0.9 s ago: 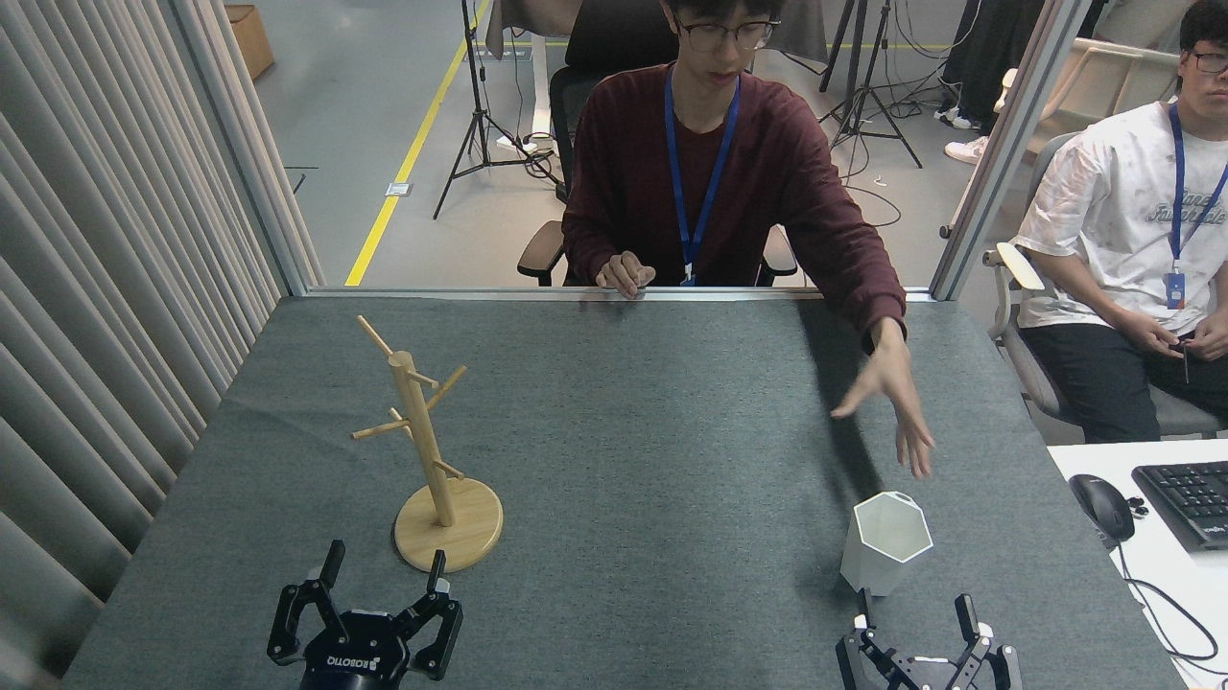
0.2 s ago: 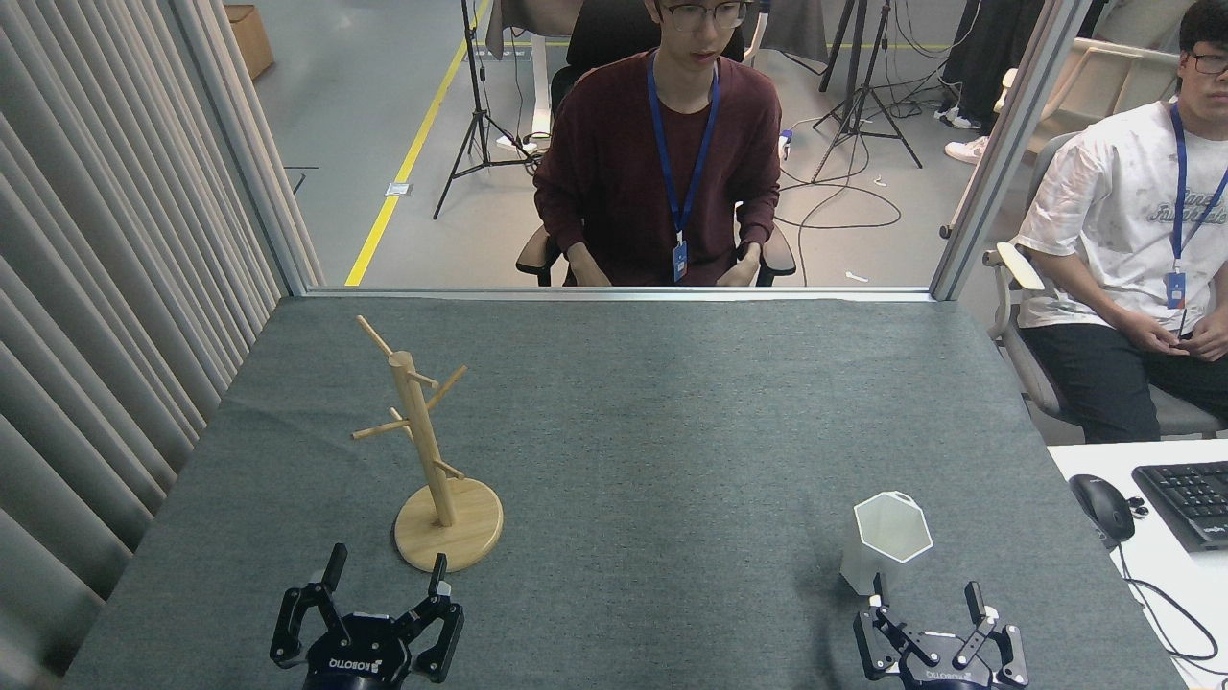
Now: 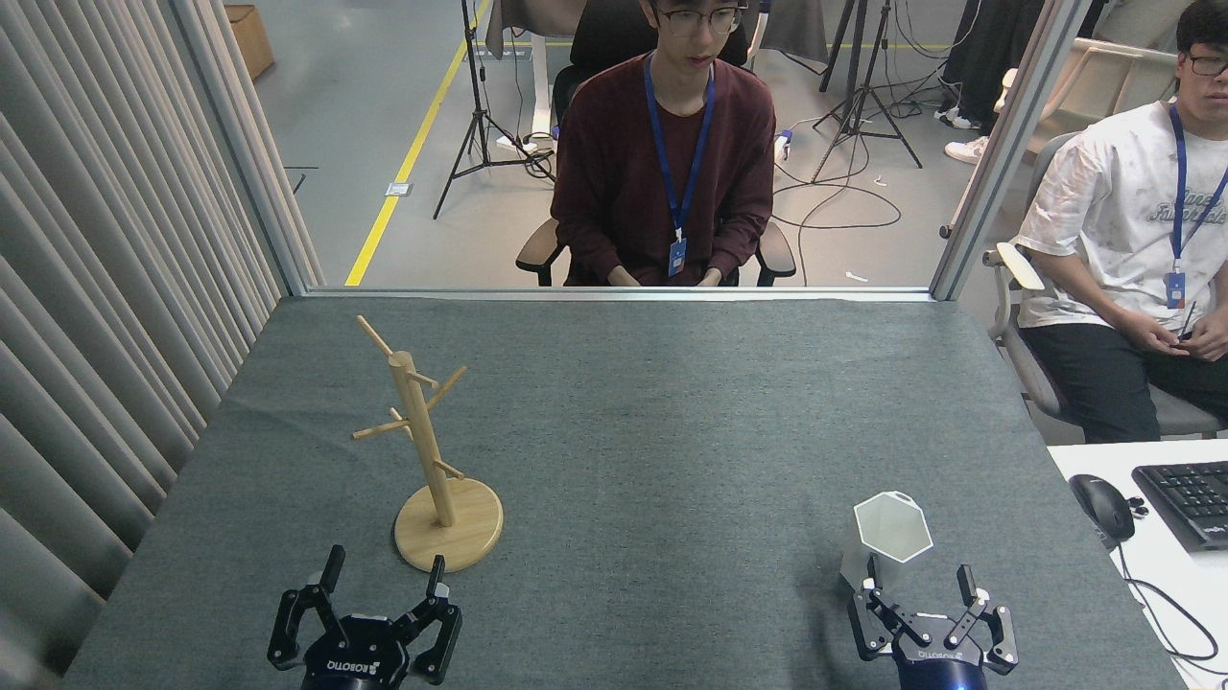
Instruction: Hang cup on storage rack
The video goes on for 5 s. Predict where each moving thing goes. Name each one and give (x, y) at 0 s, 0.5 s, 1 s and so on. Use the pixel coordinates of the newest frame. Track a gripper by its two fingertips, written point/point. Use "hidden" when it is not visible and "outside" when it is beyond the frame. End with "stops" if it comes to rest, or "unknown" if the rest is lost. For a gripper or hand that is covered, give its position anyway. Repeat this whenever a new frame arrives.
white hexagonal cup: (885, 542) (885, 542) (881, 535) (791, 517) (692, 513) (621, 536) (591, 582) (590, 575) (538, 559) (387, 516) (354, 476)
robot's left gripper: (344, 546)/(436, 553) (339, 543)/(432, 551) (335, 542)/(429, 550) (506, 575)/(588, 620) (543, 561)/(618, 613) (563, 558)/(638, 615) (572, 554)/(633, 599) (587, 546)/(622, 572) (561, 542)/(594, 563) (351, 490)/(383, 493) (321, 456)/(350, 459)
robot's right gripper: (955, 565)/(873, 560) (931, 549)/(851, 547) (897, 520)/(855, 520) (869, 478)/(823, 478) (698, 499)/(650, 510) (629, 529)/(579, 546) (603, 570)/(552, 591) (624, 575)/(528, 614) (830, 487)/(742, 476) (880, 540)/(793, 529) (883, 536)/(796, 525)

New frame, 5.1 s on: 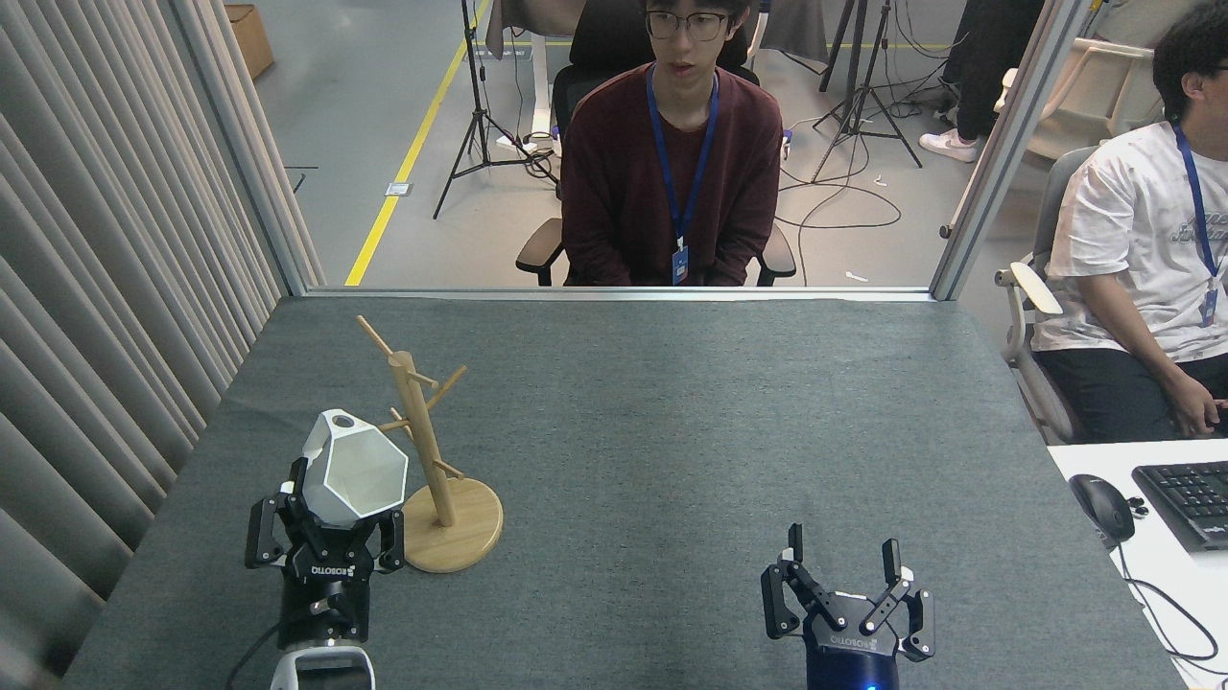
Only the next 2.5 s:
white hexagonal cup: (353, 470) (355, 470) (372, 478) (379, 479) (391, 477) (391, 477)
robot's left gripper: (321, 450)/(349, 454) (323, 449)/(353, 455) (320, 461)/(393, 478) (334, 462)/(408, 482) (347, 527)/(423, 548) (331, 519)/(422, 525)
robot's right gripper: (883, 536)/(796, 525) (882, 533)/(796, 522) (882, 530)/(796, 520) (882, 529)/(796, 518) (882, 529)/(796, 518) (911, 537)/(822, 534)

